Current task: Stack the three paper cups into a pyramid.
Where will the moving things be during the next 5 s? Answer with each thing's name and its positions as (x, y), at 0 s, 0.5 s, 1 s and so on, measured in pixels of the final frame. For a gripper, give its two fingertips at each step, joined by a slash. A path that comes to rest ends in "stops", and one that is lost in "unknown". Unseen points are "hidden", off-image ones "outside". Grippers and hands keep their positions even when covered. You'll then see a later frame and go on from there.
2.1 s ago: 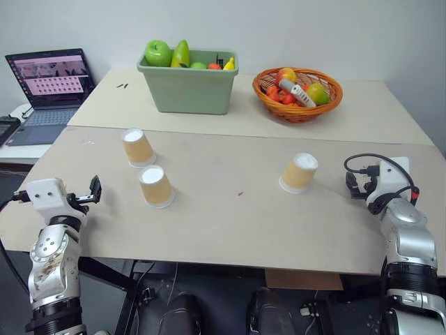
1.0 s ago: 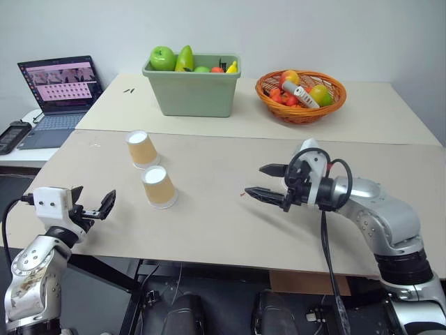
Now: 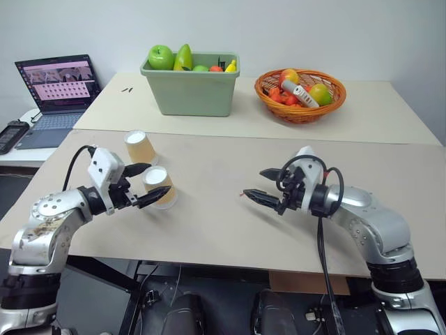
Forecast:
brown paper cup: (160, 187) (167, 188) (167, 188) (172, 183) (193, 175) (240, 182) (241, 184) (245, 184) stops
left gripper: (171, 186)/(152, 165) (183, 186)/(164, 164) (182, 180)/(165, 161) (184, 174)/(172, 159) (206, 167)/(194, 150) (255, 177)/(249, 160) (252, 167)/(242, 139) (177, 148)/(148, 138) (151, 151)/(121, 144) (155, 149)/(129, 141) (158, 145)/(132, 137)
right gripper: (242, 191)/(259, 173) (245, 191)/(261, 173) (248, 187)/(265, 170) (251, 185)/(269, 168) (257, 178)/(278, 162) (266, 158)/(290, 142) (259, 164)/(282, 149) (259, 183)/(274, 163) (259, 186)/(274, 165) (258, 190)/(274, 169) (257, 193)/(273, 173)

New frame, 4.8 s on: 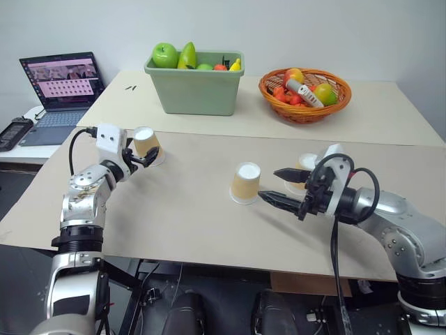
brown paper cup: (245, 184) (245, 184) (252, 195) (253, 196) (254, 197) (254, 197) (256, 197) (256, 198) (257, 198) stops
brown paper cup: (148, 147) (148, 147) (152, 150) (154, 151) (155, 151) (156, 151) (179, 148) (203, 174) (218, 195) (223, 195) (228, 194)
brown paper cup: (302, 174) (302, 174) (307, 189) (307, 189) (308, 190) (308, 190) (310, 190) (311, 191) (311, 191) (315, 192) (315, 192)
left gripper: (159, 147)/(132, 138) (157, 143)/(130, 135) (155, 138)/(128, 129) (159, 143)/(135, 135) (164, 149)/(142, 141) (165, 142)/(148, 134) (189, 137)/(175, 127) (213, 167)/(204, 152) (230, 192)/(224, 173) (235, 194)/(231, 175) (240, 193)/(234, 173)
right gripper: (257, 193)/(273, 172) (257, 193)/(273, 173) (256, 193)/(272, 173) (257, 191)/(274, 172) (258, 188)/(275, 170) (257, 186)/(275, 167) (258, 185)/(276, 166) (261, 183)/(280, 165) (265, 181)/(286, 163) (272, 179)/(293, 162) (273, 179)/(294, 162)

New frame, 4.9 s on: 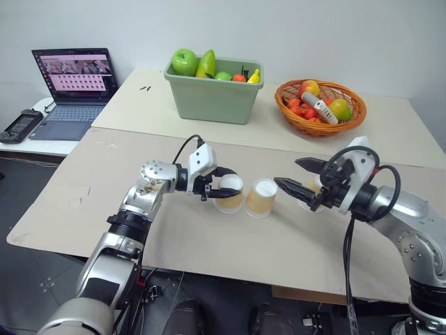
brown paper cup: (316, 193) (314, 191) (314, 191) (313, 191) (309, 189) (308, 185) (285, 156) (258, 163) (245, 173) (246, 169) (247, 169)
left gripper: (241, 192)/(236, 173) (233, 197)/(227, 170) (226, 193)/(219, 164) (221, 189)/(212, 158) (222, 186)/(211, 156) stops
right gripper: (273, 179)/(295, 161) (273, 181)/(293, 165) (299, 188)/(319, 175) (315, 192)/(336, 182) (300, 181)/(321, 172) (300, 179)/(318, 168) (280, 156)/(293, 133) (255, 166)/(263, 137) (243, 176)/(247, 147) (244, 171)/(248, 143) (245, 170)/(249, 143)

